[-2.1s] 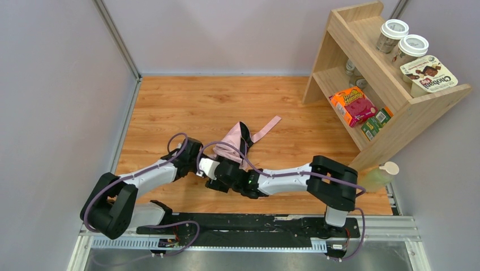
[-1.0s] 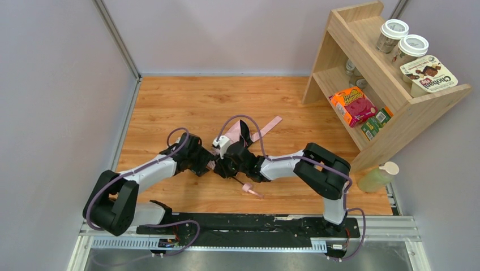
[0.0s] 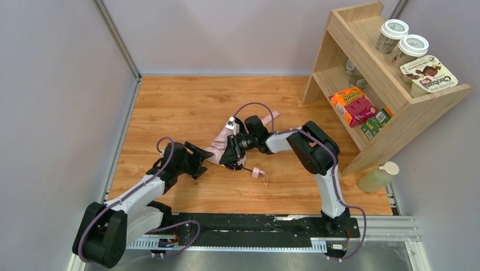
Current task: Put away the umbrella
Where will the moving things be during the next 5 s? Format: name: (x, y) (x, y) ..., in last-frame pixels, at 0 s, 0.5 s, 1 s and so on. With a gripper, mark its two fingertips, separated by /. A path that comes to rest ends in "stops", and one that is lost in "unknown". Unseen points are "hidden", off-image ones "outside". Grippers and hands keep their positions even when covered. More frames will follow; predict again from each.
robot's left gripper: (207, 167)/(212, 153) (211, 165)/(216, 152) (216, 158)/(218, 152) (216, 161)/(219, 155) (216, 164)/(219, 159) (215, 167)/(218, 162) (214, 166)/(217, 161) (206, 159)/(215, 147) (210, 162)/(217, 149) (214, 166)/(221, 152) (219, 159)/(219, 159)
robot's right gripper: (222, 164)/(224, 164) (222, 163)/(224, 163) (223, 162)/(225, 162) (223, 162)/(228, 161) (223, 168)/(235, 153) (222, 173)/(230, 158) (222, 170)/(225, 165) (218, 167)/(221, 165) stops

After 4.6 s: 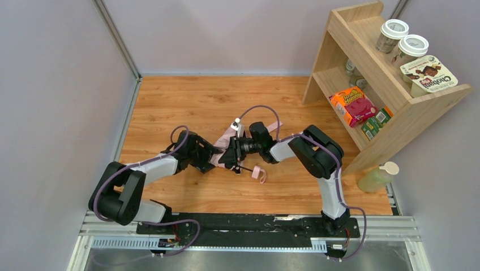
pink folding umbrella: (231, 151) (233, 156) (235, 159) stops
robot's left gripper: (215, 165)/(222, 152) (219, 160)/(219, 159) (217, 167)/(219, 163) (216, 169)/(218, 165) (207, 172)/(216, 159) (210, 162)/(218, 150) (214, 165)/(223, 152) (218, 163)/(222, 158) (218, 167)/(222, 161) stops
robot's right gripper: (220, 164)/(223, 163) (220, 163)/(223, 162) (215, 175)/(227, 163) (220, 172)/(226, 165) (220, 173)/(224, 170) (219, 169)/(222, 168) (220, 167)/(222, 167) (221, 167)/(224, 166) (214, 176)/(227, 160) (220, 169)/(225, 163) (219, 172)/(230, 159)

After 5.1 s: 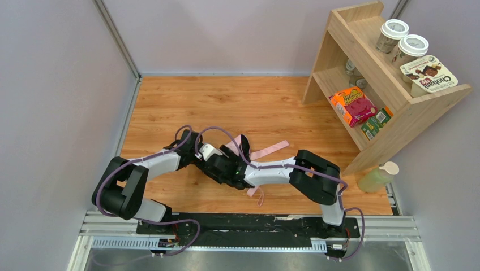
pink folding umbrella: (235, 161) (234, 162) (233, 162) (234, 165) (235, 167) (235, 166) (236, 165) (236, 165) (237, 168) stops
robot's right gripper: (220, 171)/(231, 157) (220, 169)/(225, 164) (219, 169)/(222, 167) (221, 167)/(224, 166) (217, 171)/(229, 158) (222, 172)/(230, 161) (224, 169)/(228, 164) (221, 165)/(225, 163) (222, 163)/(226, 161) (223, 178)/(234, 167) (231, 172)/(235, 167)

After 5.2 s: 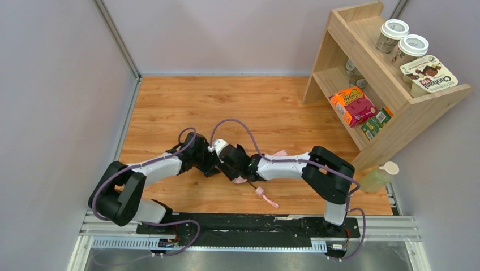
robot's right gripper: (228, 172)/(233, 167) (222, 171)/(224, 169) (221, 174)/(227, 171) (227, 186)/(237, 174) (229, 177)/(232, 172) (226, 174)/(230, 170) (224, 172)/(226, 170) (225, 175)/(236, 167) (222, 188)/(233, 173) (226, 179)/(229, 174) (223, 177)/(226, 175)

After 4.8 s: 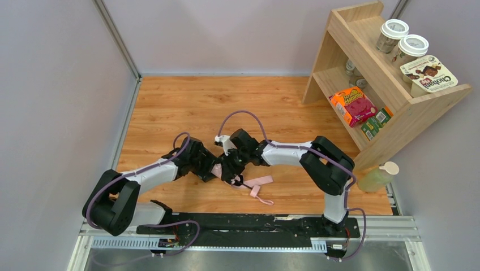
pink folding umbrella: (233, 176) (232, 176) (232, 176) (235, 164) (235, 147) (234, 135) (233, 135) (235, 128) (235, 122) (234, 120) (236, 123)
robot's left gripper: (217, 175)/(224, 164) (222, 172)/(225, 167) (221, 173)/(224, 167) (224, 154)/(226, 147) (223, 150)/(224, 143) (224, 133)/(224, 125) (222, 135)/(223, 127) (226, 125)/(225, 118) (231, 120)/(230, 113) (226, 118)/(225, 111) (230, 121)/(229, 113)
robot's right gripper: (223, 178)/(227, 174) (224, 176)/(228, 175) (226, 171)/(238, 164) (231, 169)/(246, 157) (234, 176)/(250, 160) (230, 153)/(245, 143) (233, 140)/(235, 139) (229, 142)/(229, 142) (225, 136)/(225, 136) (224, 129)/(225, 129) (229, 144)/(238, 137)

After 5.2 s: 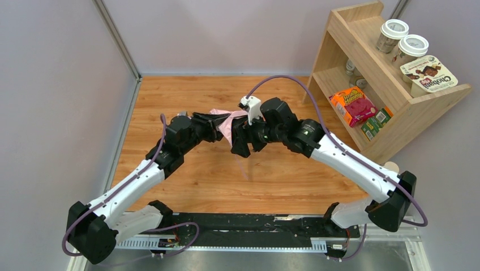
pink folding umbrella: (238, 125) (241, 132) (240, 138) (241, 143) (243, 147) (248, 148) (254, 143) (249, 156) (237, 163) (233, 163) (233, 163)
robot's left gripper: (231, 122)/(230, 115) (232, 130)/(232, 123) (231, 135)/(231, 128) (233, 141)/(234, 134) (238, 144)/(239, 137) (239, 146)/(241, 140) (223, 137)/(226, 126) (206, 162)/(210, 151) (206, 175)/(211, 162) (210, 169)/(214, 155) (210, 158)/(214, 145)
robot's right gripper: (233, 150)/(245, 140) (237, 136)/(255, 119) (227, 146)/(241, 127) (233, 152)/(245, 136) (233, 153)/(241, 140) (238, 152)/(242, 144) (248, 141)/(253, 135) (242, 154)/(246, 147) (228, 166)/(232, 160) (222, 168)/(225, 163) (221, 168)/(225, 163)

